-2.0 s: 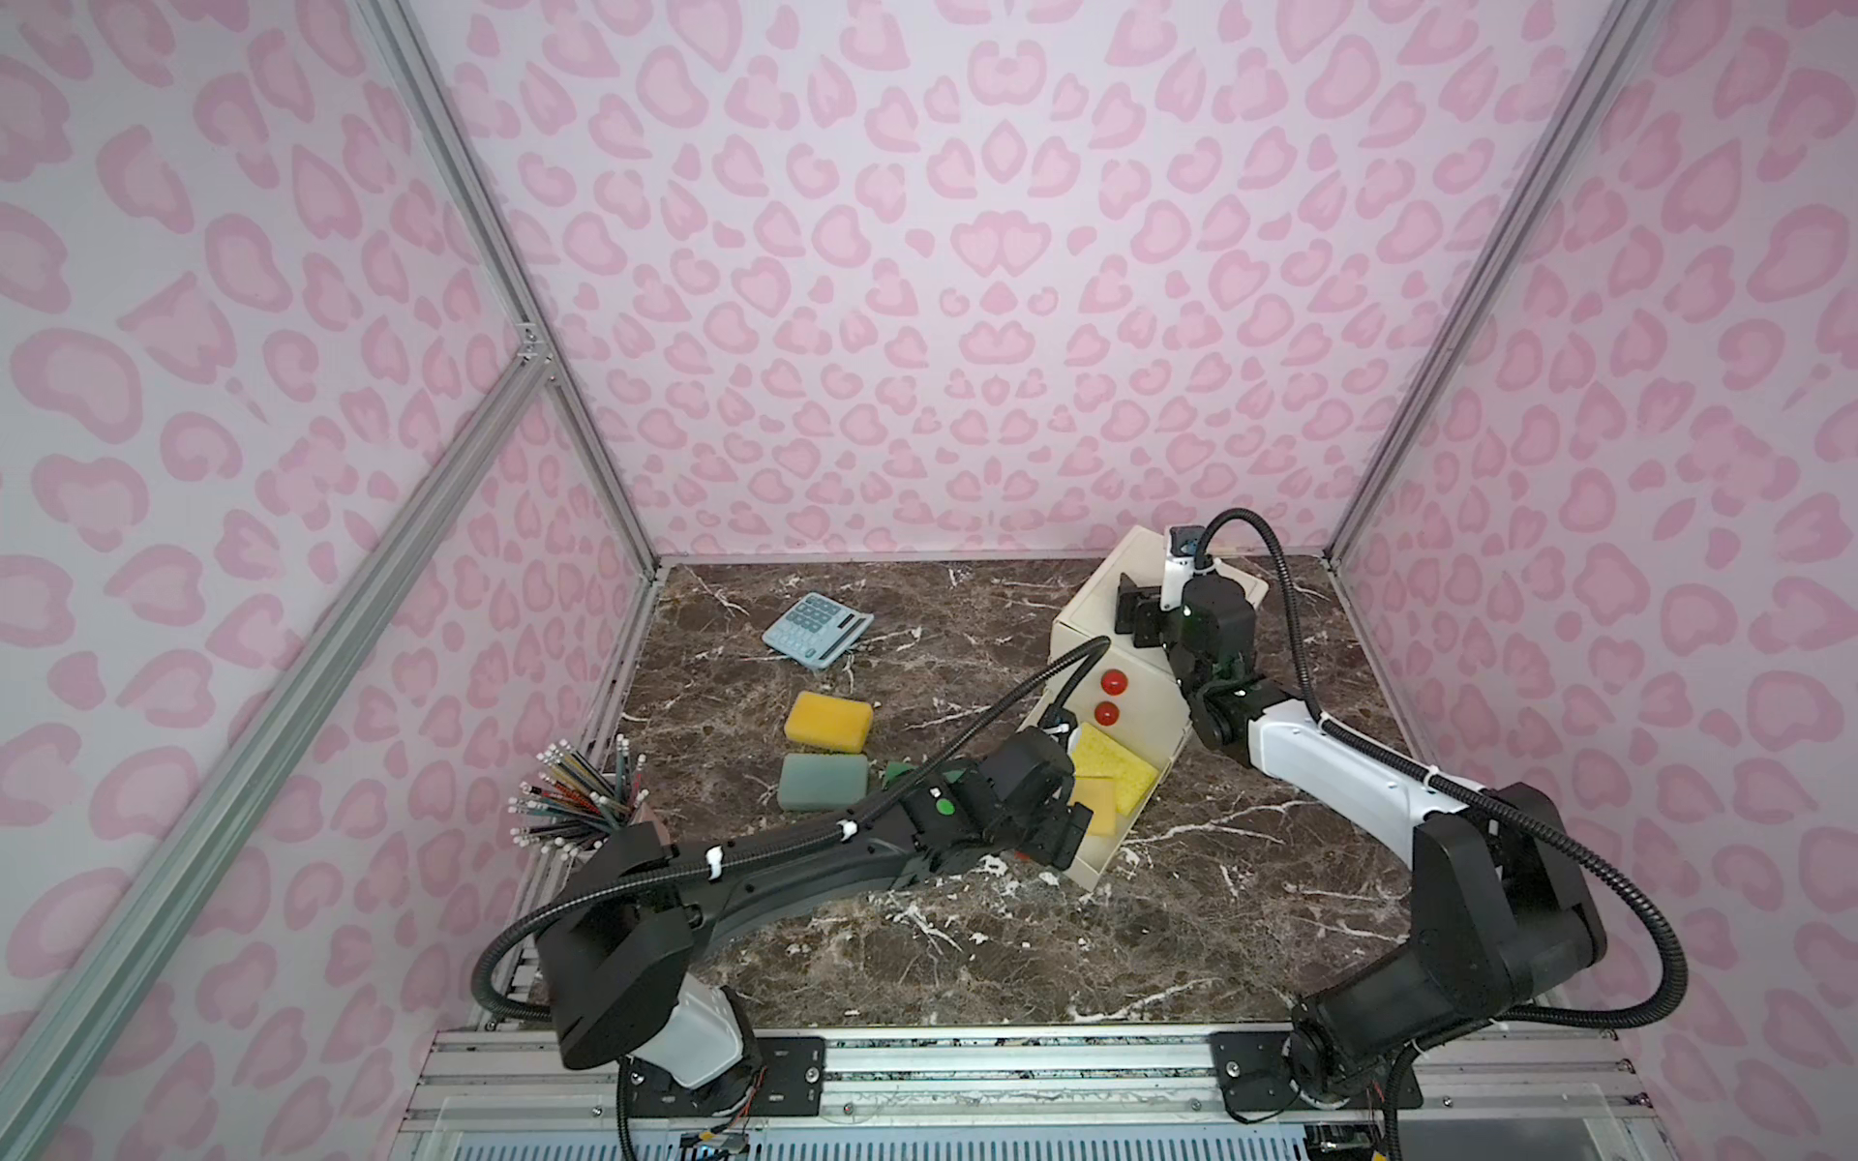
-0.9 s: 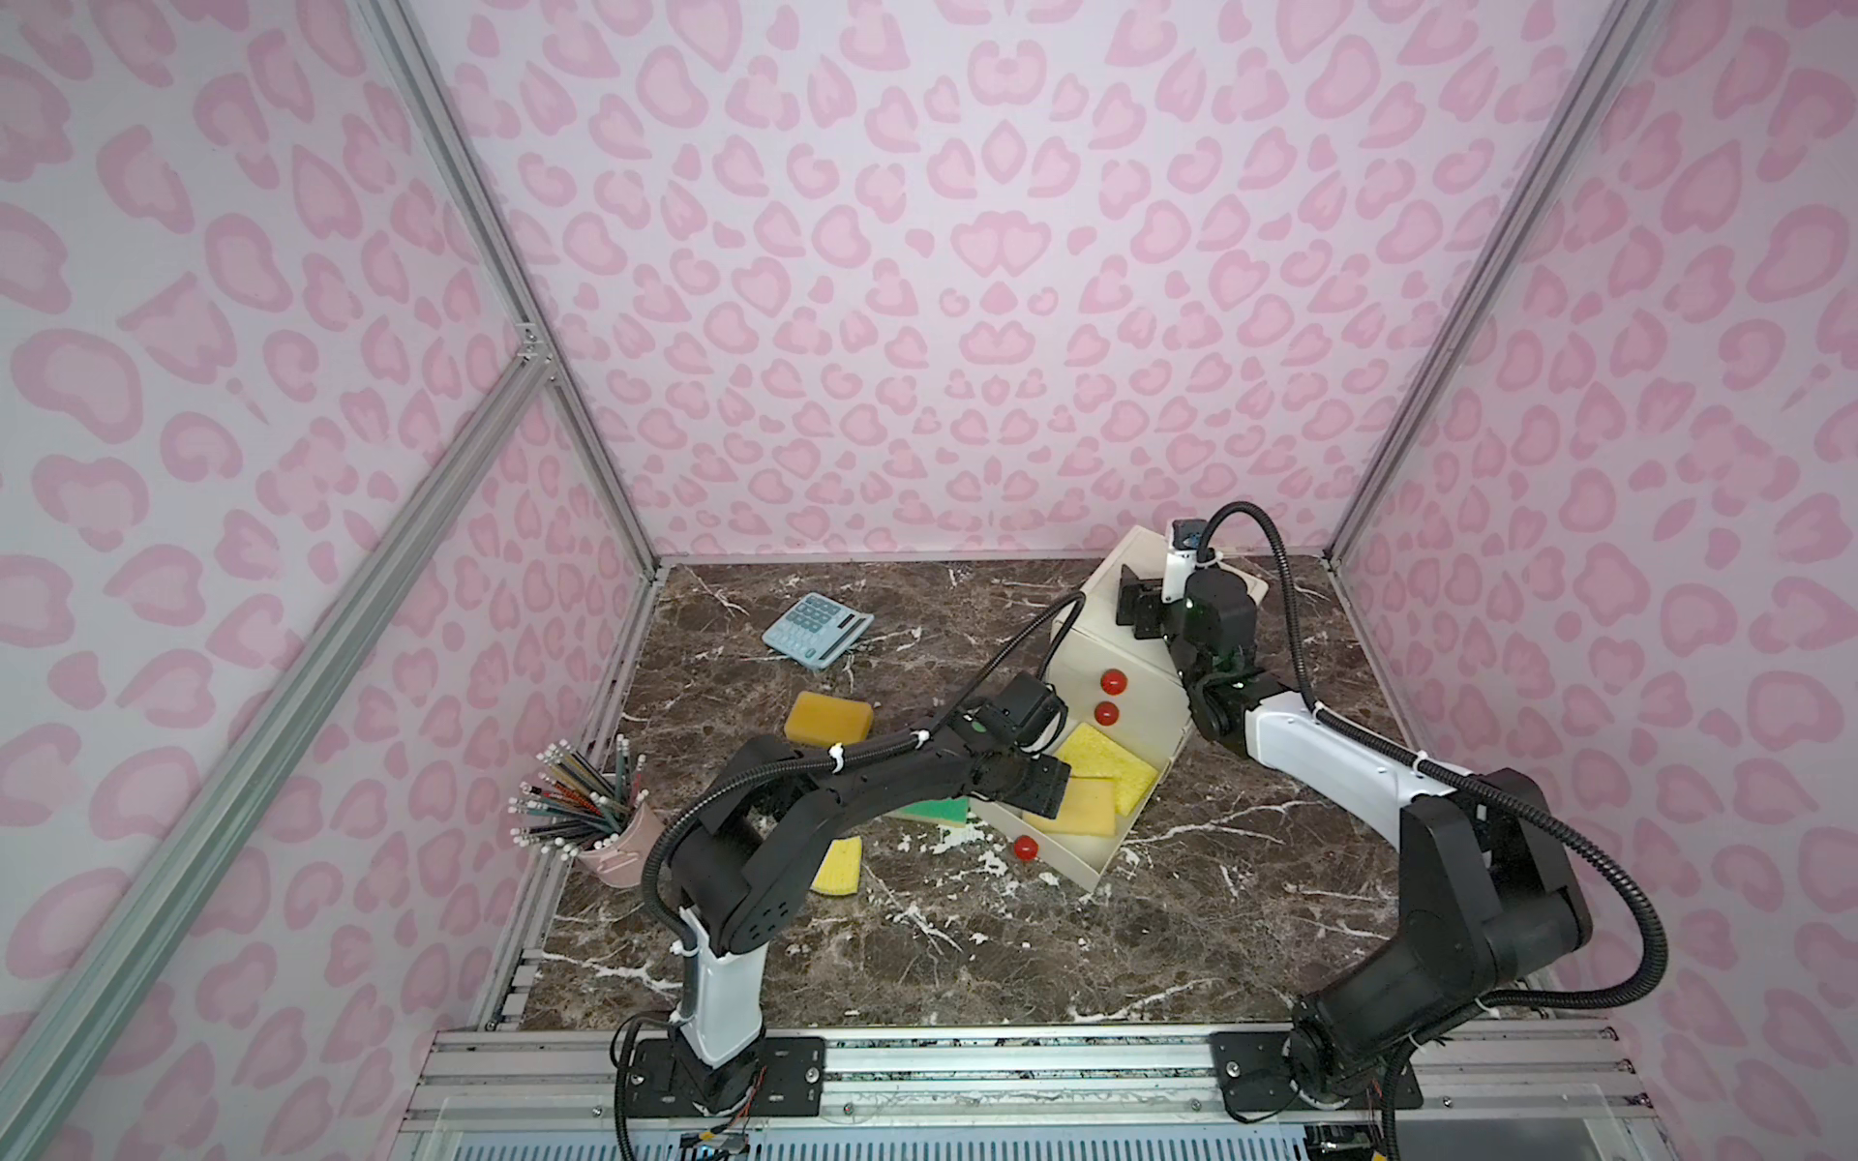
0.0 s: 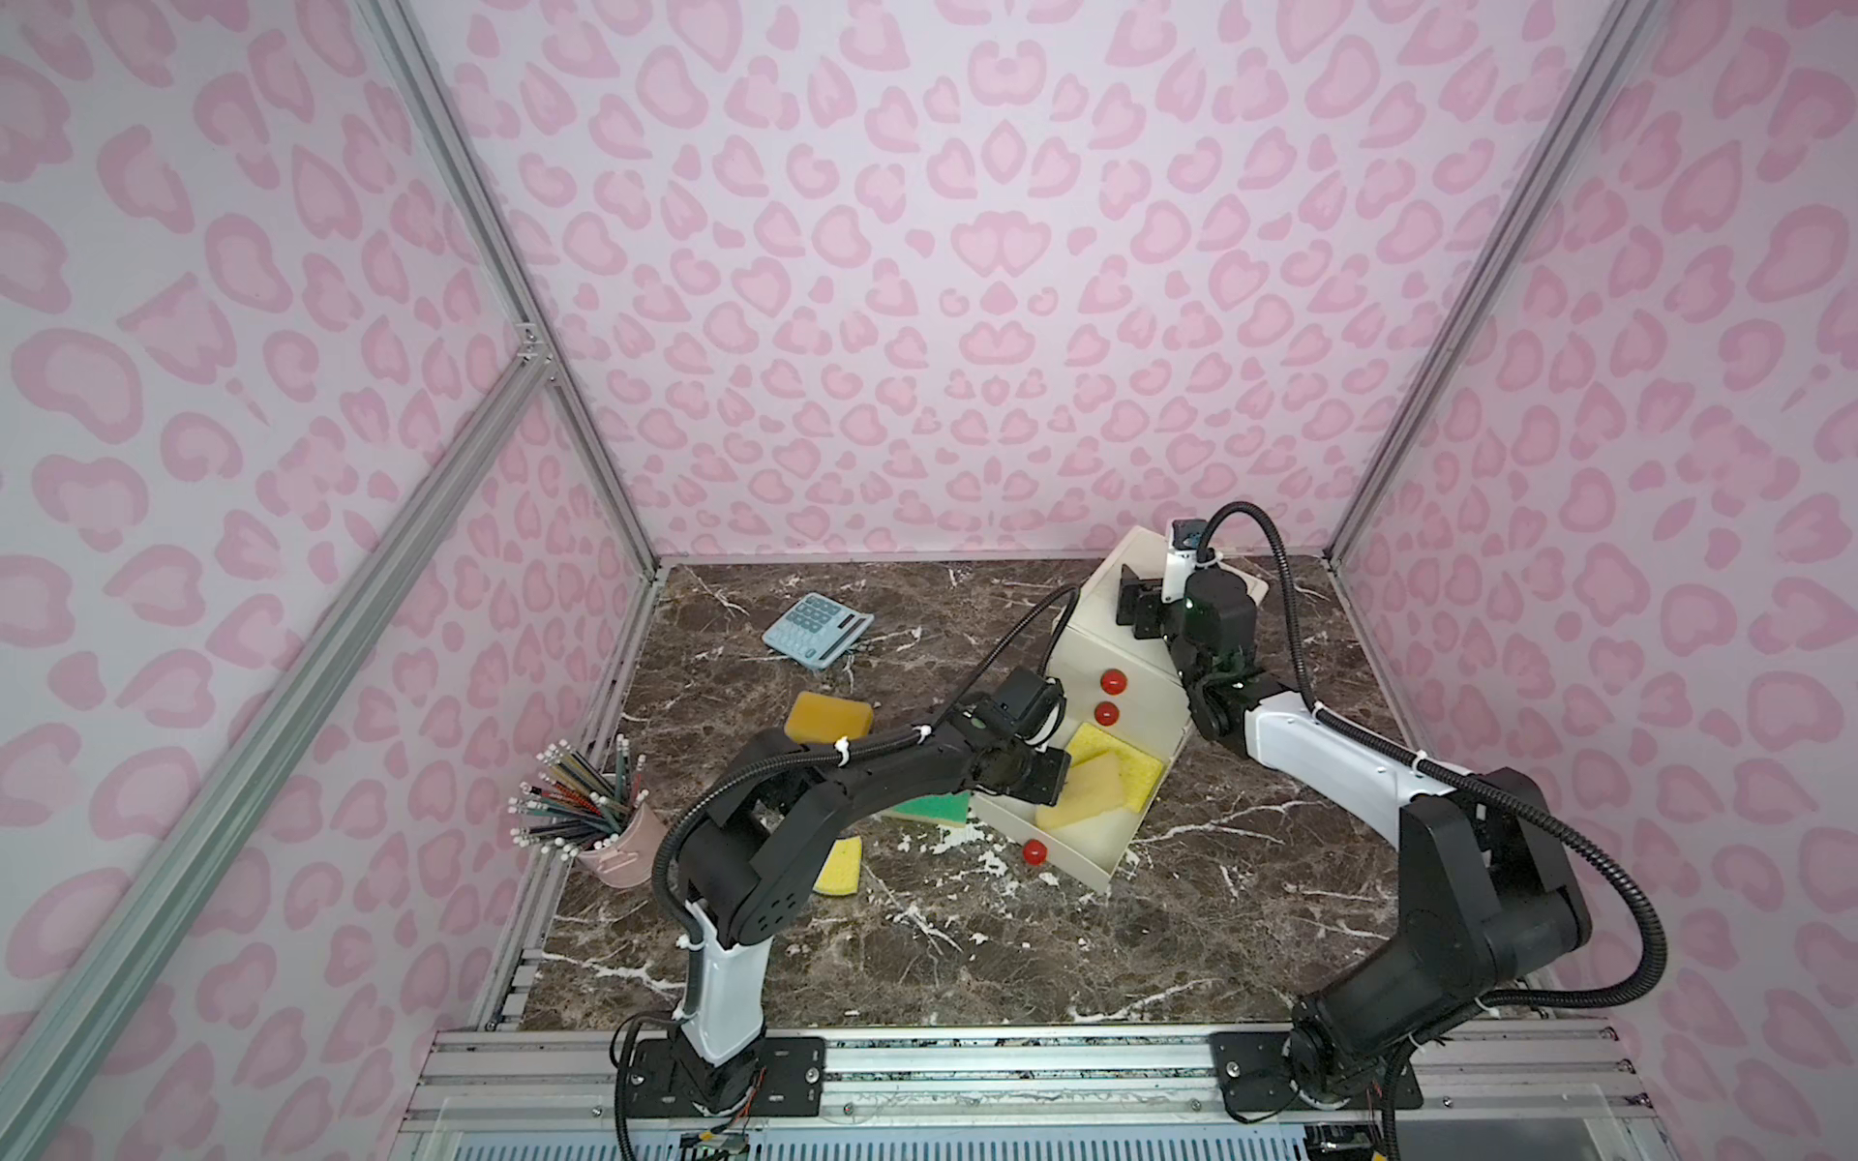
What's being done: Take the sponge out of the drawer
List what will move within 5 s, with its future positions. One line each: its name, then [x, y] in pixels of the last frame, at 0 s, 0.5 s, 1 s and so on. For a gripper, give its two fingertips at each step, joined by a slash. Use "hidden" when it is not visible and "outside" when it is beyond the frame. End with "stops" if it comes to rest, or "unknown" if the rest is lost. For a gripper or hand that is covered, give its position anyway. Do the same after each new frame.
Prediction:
pale yellow sponge: [1080, 789] [1063, 760] [952, 711] [938, 711] stops
robot's left gripper: [1053, 785]/[1056, 786] [1029, 746]/[1031, 747] [916, 699]/[918, 700] [908, 700]/[910, 700] [916, 698]/[917, 699] [912, 697]/[914, 698] [909, 698]/[912, 701] [903, 699]/[915, 706] [895, 695]/[916, 708] [887, 689]/[916, 705] [877, 667]/[926, 687]

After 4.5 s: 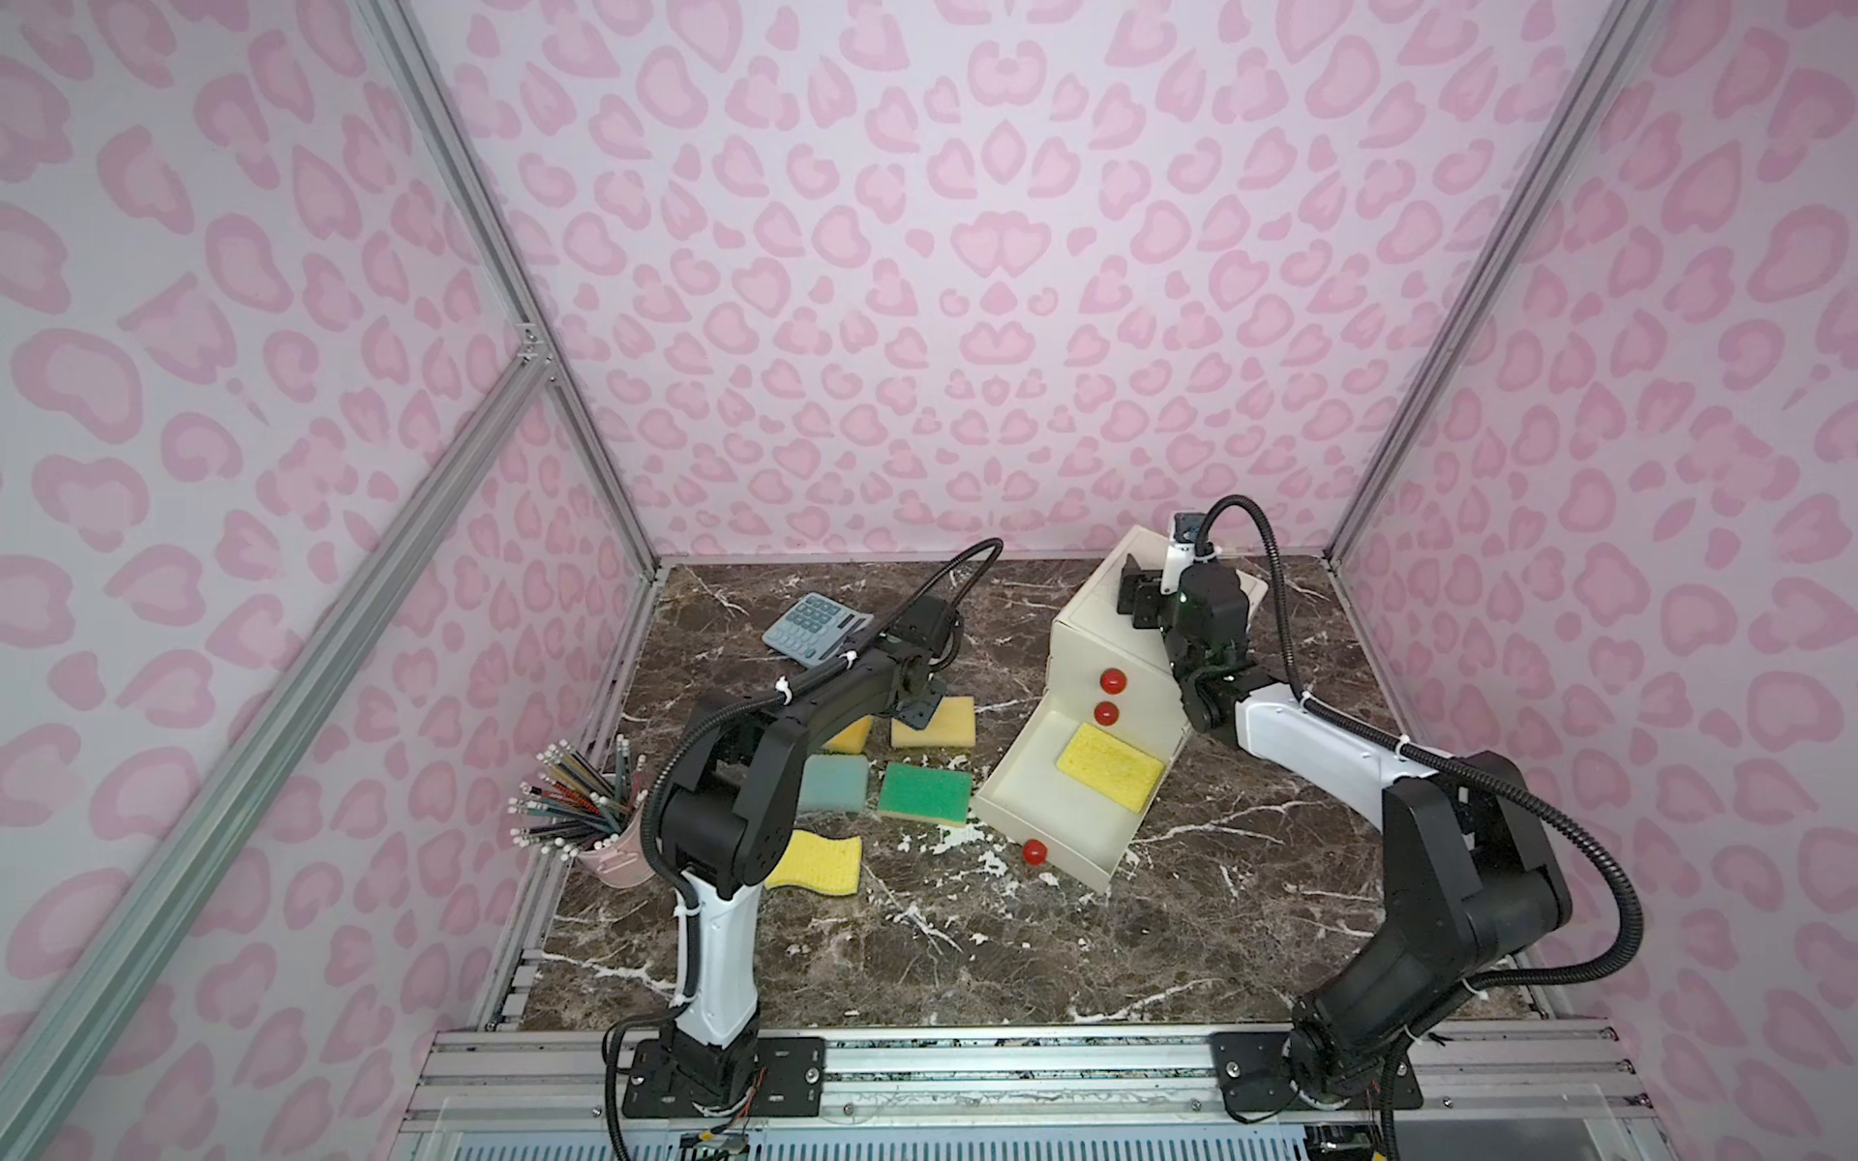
robot's left gripper: [887, 689]/[916, 705] [877, 667]/[926, 687] [913, 691]/[928, 697] [935, 665]/[970, 676] [944, 681]/[981, 694] [965, 699]/[989, 711] [961, 708]/[982, 725] [956, 695]/[979, 718] [932, 659]/[991, 694] [884, 710]/[951, 706] [882, 736]/[945, 724]

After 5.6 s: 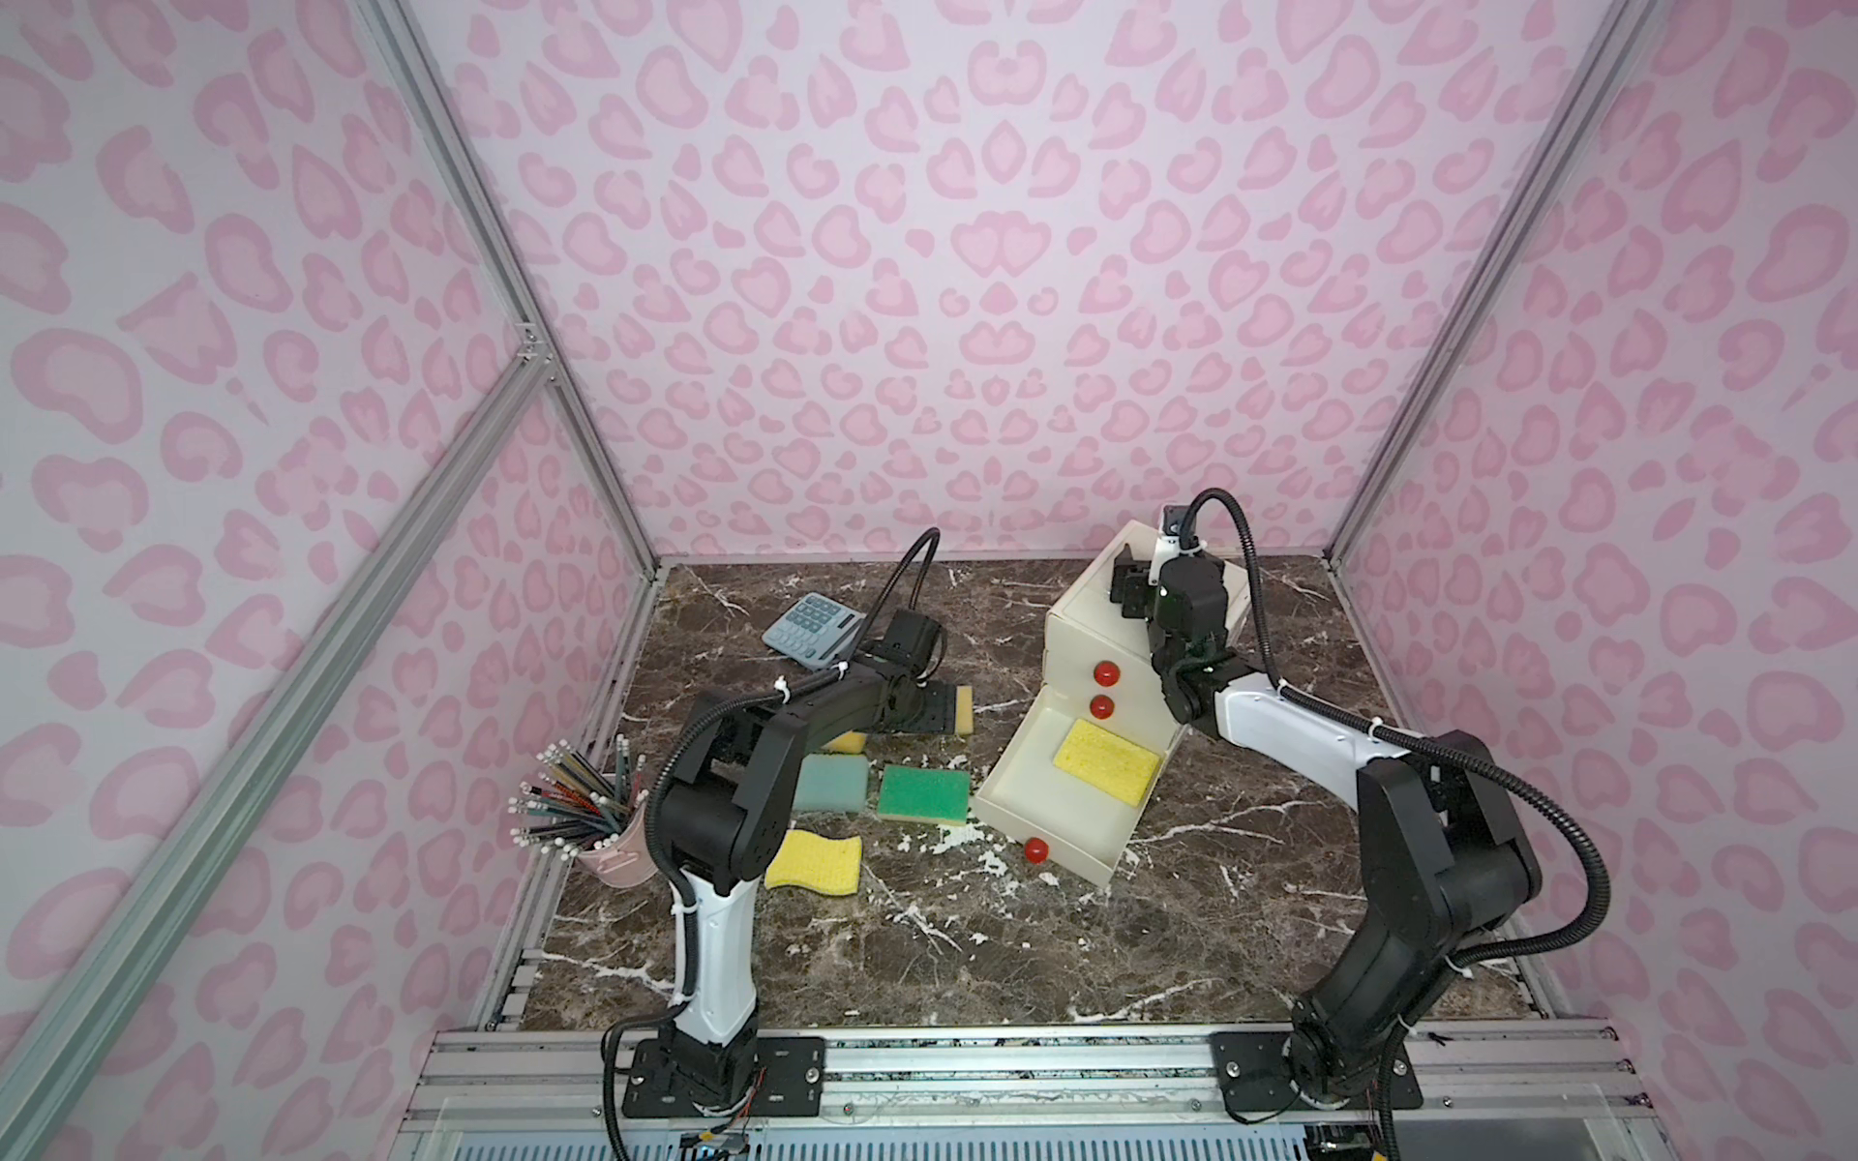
robot's left gripper: [896, 716]/[947, 718] [895, 724]/[945, 730] [885, 724]/[942, 734] [880, 722]/[941, 733] [883, 702]/[947, 712] [954, 708]/[1016, 730] [1044, 760]/[1101, 784] [1045, 749]/[1108, 771] [1040, 746]/[1105, 764] [1021, 748]/[1082, 764] [1025, 736]/[1086, 752]

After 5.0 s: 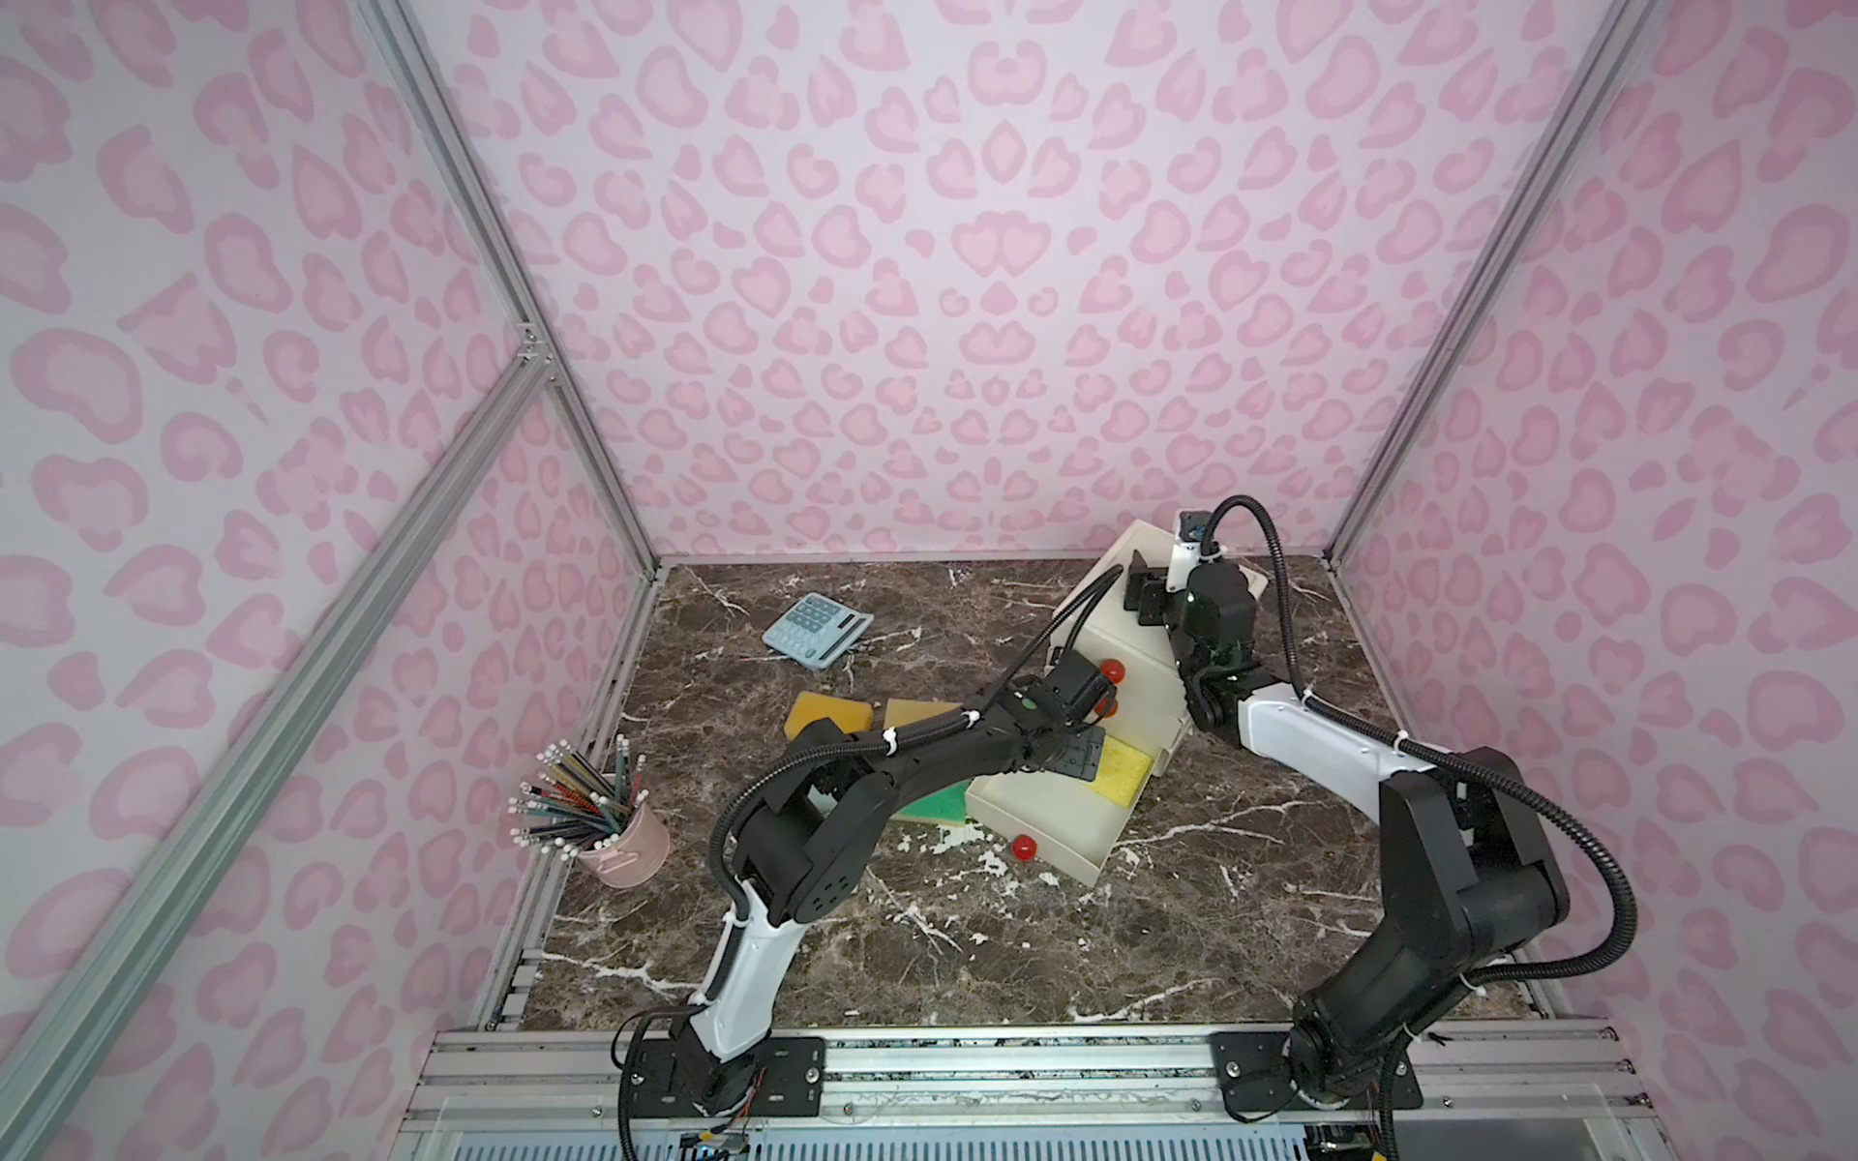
bright yellow rectangular sponge: [1100, 763] [1100, 763] [1097, 763] [1097, 763] [1097, 763] [1101, 768] [1107, 769] [1102, 767] [1055, 759] [962, 791] [926, 834]
robot's left gripper: [1025, 736]/[1086, 752] [1019, 731]/[1086, 749] [1021, 731]/[1087, 750] [1018, 736]/[1084, 753] [1037, 743]/[1094, 756] [1057, 753]/[1093, 761] [1076, 758]/[1078, 758] [1081, 741]/[1085, 742] [1021, 739]/[1025, 740] [916, 769]/[920, 769] [873, 857]/[876, 856]

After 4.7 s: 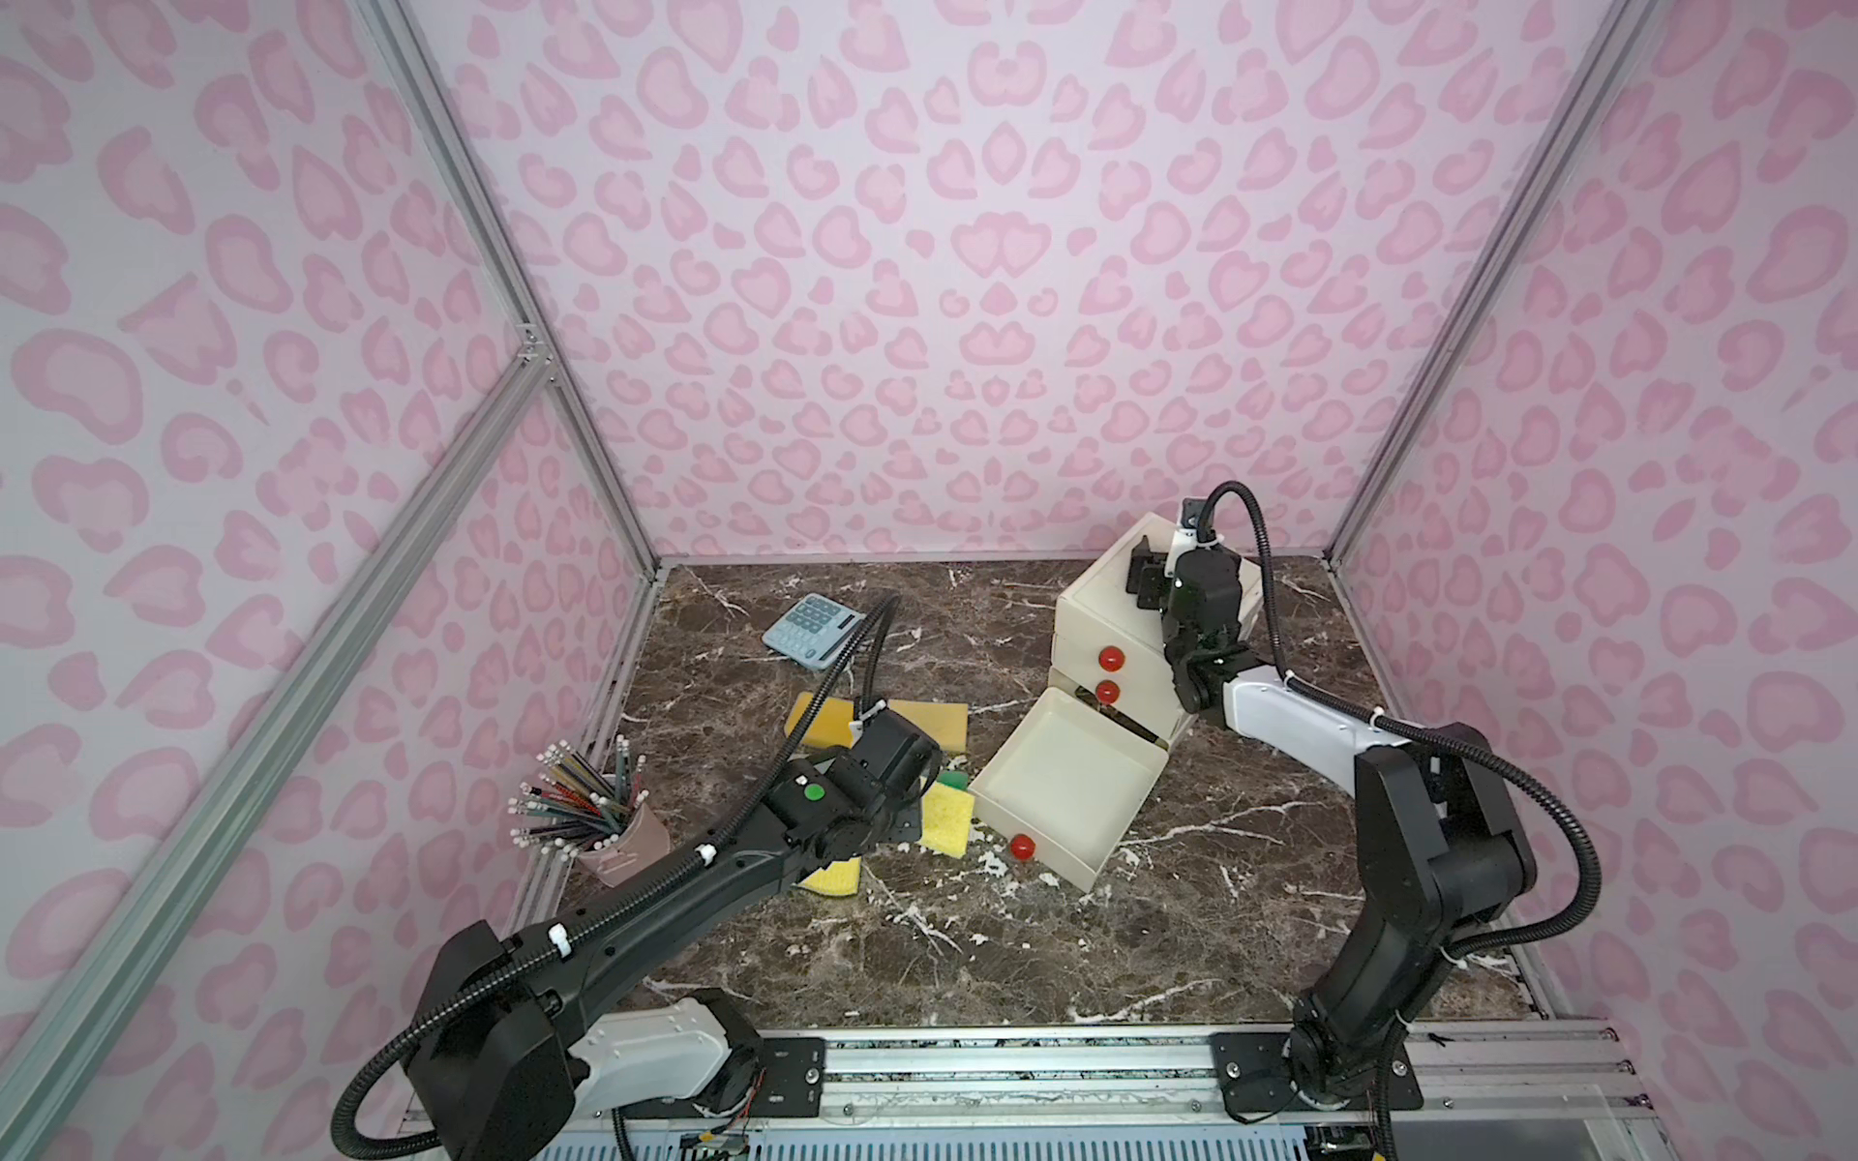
bright yellow rectangular sponge: [926, 816] [926, 846] [925, 865] [923, 865] [921, 865] [920, 865] hidden hidden [920, 865] stops
cream cabinet with red knobs: [1155, 621] [1155, 621] [1155, 621] [1155, 621] [1155, 621] [1157, 622] [1164, 625] [1179, 628] stops
robot's left gripper: [887, 802]/[891, 802] [882, 862]/[886, 861] [883, 864]/[887, 863] [876, 866]/[900, 862] [865, 865]/[895, 861] [901, 844]/[947, 845] [982, 847]/[1026, 866] [997, 842]/[1043, 864] [1000, 838]/[1041, 858] [1017, 839]/[1032, 847] [1022, 827]/[1042, 838]
robot's right gripper: [1145, 547]/[1208, 550] [1148, 547]/[1210, 551] [1149, 547]/[1210, 551] [1149, 547]/[1210, 551] [1150, 546]/[1210, 550] [1151, 545]/[1211, 549] [1154, 552]/[1216, 554] [1183, 543]/[1246, 542] [1183, 544]/[1246, 542] [1222, 521]/[1285, 523] [1236, 511]/[1293, 514]

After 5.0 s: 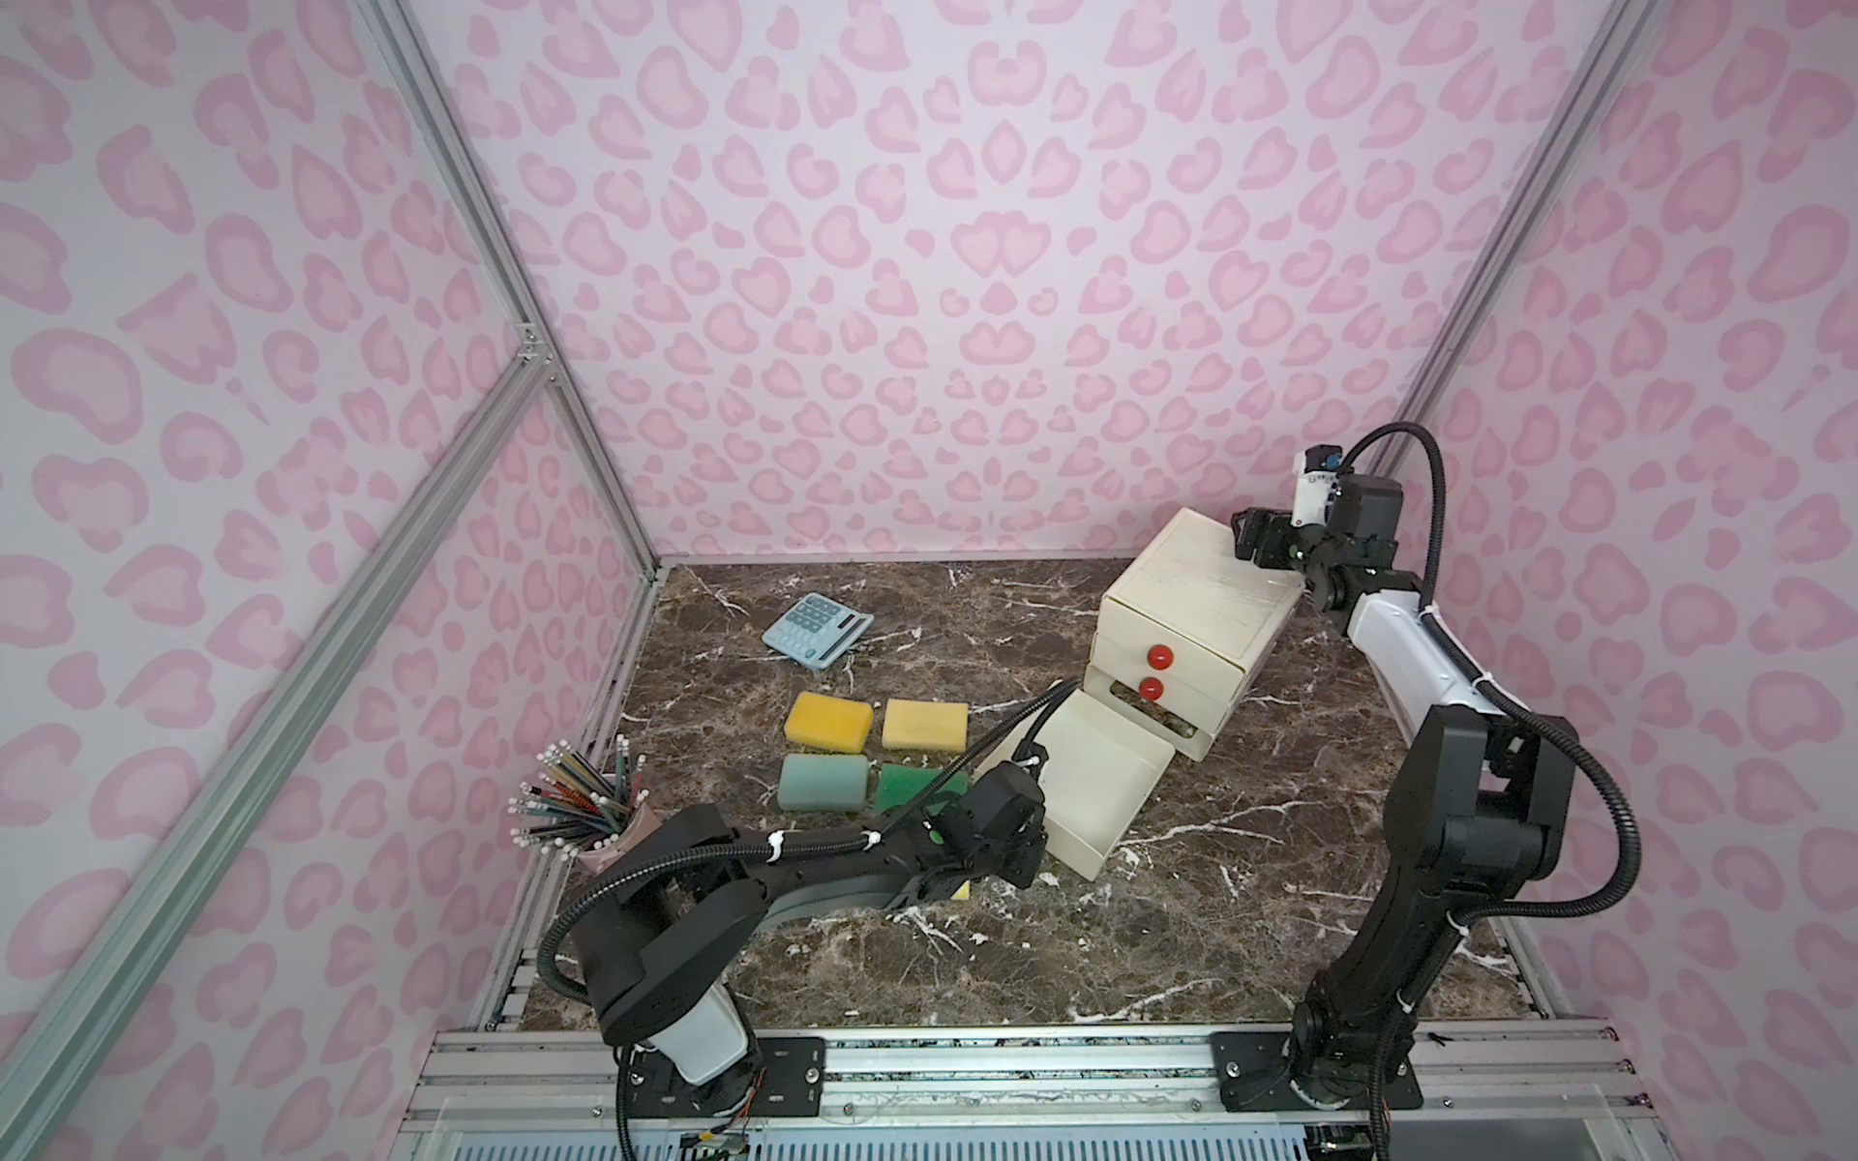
cream drawer with red knob: [1080, 778] [1092, 775] [1100, 771] [1110, 752] [1117, 733] [1126, 717] [1133, 707] [1127, 718] stops
cream cabinet with red knobs: [1193, 630] [1193, 630] [1191, 630] [1185, 628] [1180, 627] [1173, 630] [1160, 637] [1145, 650] stops
robot's left gripper: [1023, 827]/[1042, 838] [1034, 820]/[1054, 831] [1048, 809]/[1067, 820] [1063, 800]/[1082, 810] [1066, 778]/[1085, 788] [1080, 737]/[1098, 746] [1083, 725]/[1101, 733] [1076, 742]/[1094, 749] [1068, 773]/[1087, 781] [1045, 766]/[1106, 791] [1042, 764]/[1104, 788]
robot's right gripper: [1236, 511]/[1293, 514] [1227, 519]/[1282, 519] [1226, 523]/[1280, 521] [1216, 530]/[1269, 523] [1212, 529]/[1264, 522] [1195, 532]/[1245, 522] [1174, 543]/[1223, 530] [1132, 587]/[1178, 570] [1129, 603]/[1176, 586] [1143, 593]/[1197, 580] [1189, 518]/[1254, 513]

